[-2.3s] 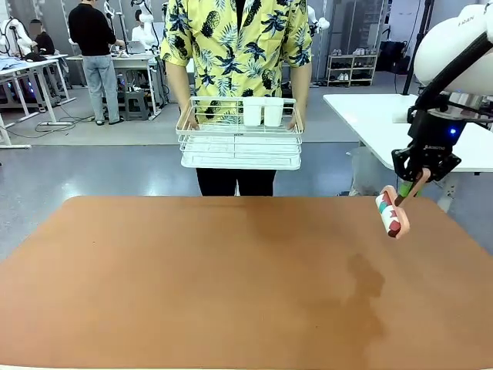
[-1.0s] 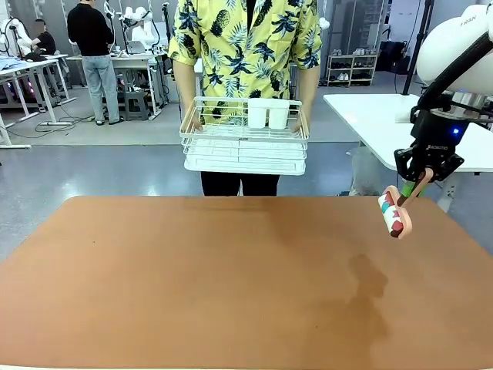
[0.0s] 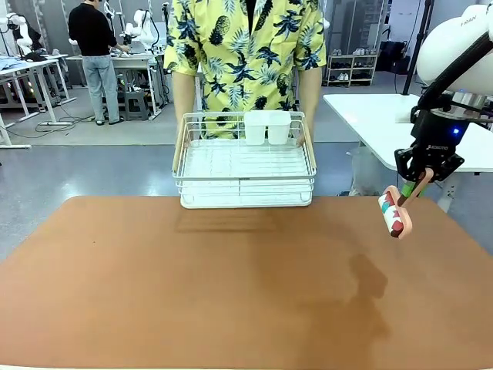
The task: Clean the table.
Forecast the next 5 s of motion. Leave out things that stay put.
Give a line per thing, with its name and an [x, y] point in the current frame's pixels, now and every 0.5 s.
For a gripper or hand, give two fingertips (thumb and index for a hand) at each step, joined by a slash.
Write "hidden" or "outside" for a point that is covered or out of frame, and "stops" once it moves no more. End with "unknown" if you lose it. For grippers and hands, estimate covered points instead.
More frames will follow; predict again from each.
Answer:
white wire dish rack: [244, 161] [243, 188] [243, 211] stops
pink lint roller: [401, 207] [401, 207] [401, 207] [401, 207] [401, 207] [401, 207] [401, 207] [409, 202] [426, 208] [428, 223] [419, 237]
human hand on the left: [190, 145]/[183, 152] [179, 166]/[169, 173] [173, 183]/[163, 190] [171, 178]/[162, 187] [199, 166]/[192, 173] [214, 163]/[208, 170] [197, 164]/[190, 171] [198, 167]/[192, 175] [196, 170]/[191, 178] [192, 170]/[187, 177] [197, 170]/[192, 178]
human hand on the right: [298, 144]/[306, 151] [303, 163]/[312, 171] [313, 182]/[323, 189] [315, 177]/[323, 184] [311, 162]/[317, 166] [300, 162]/[305, 167] [286, 164]/[291, 171] [273, 164]/[278, 171] [273, 165]/[276, 173] [276, 165]/[279, 173] [277, 164]/[280, 173]
robot's right gripper: [416, 195]/[407, 194] [416, 195]/[407, 194] [416, 195]/[407, 194] [416, 195]/[407, 194] [416, 195]/[407, 194] [416, 195]/[407, 194] [416, 195]/[407, 194] [419, 190]/[410, 189] [438, 190]/[428, 188] [428, 219]/[422, 217] [413, 230]/[408, 230]

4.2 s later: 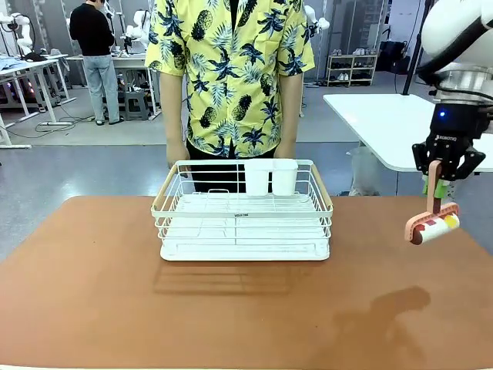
pink lint roller: [433, 214] [424, 228] [415, 243] [411, 248] [410, 248] [409, 248] [408, 252] stops
human hand on the left: [190, 170]/[184, 177] [194, 170]/[189, 178] [198, 170]/[194, 178] [201, 170]/[197, 178] [204, 170]/[199, 178] [206, 170]/[202, 178] [206, 170]/[203, 178] [206, 170]/[202, 178] [203, 170]/[198, 179] [196, 170]/[192, 179] [188, 171]/[184, 179]
human hand on the right: [275, 165]/[279, 173] [276, 165]/[280, 173] [277, 164]/[281, 173] [278, 164]/[282, 173] [279, 164]/[283, 173] [280, 164]/[284, 173] [280, 164]/[284, 173] [280, 164]/[283, 173] [277, 164]/[281, 173] [271, 165]/[276, 173] [265, 165]/[269, 173]
robot's right gripper: [437, 199]/[429, 197] [417, 228]/[412, 227] [412, 229]/[407, 229] [410, 228]/[406, 228] [414, 227]/[401, 226] [411, 226]/[398, 224] [411, 204]/[396, 199] [416, 195]/[401, 187] stops

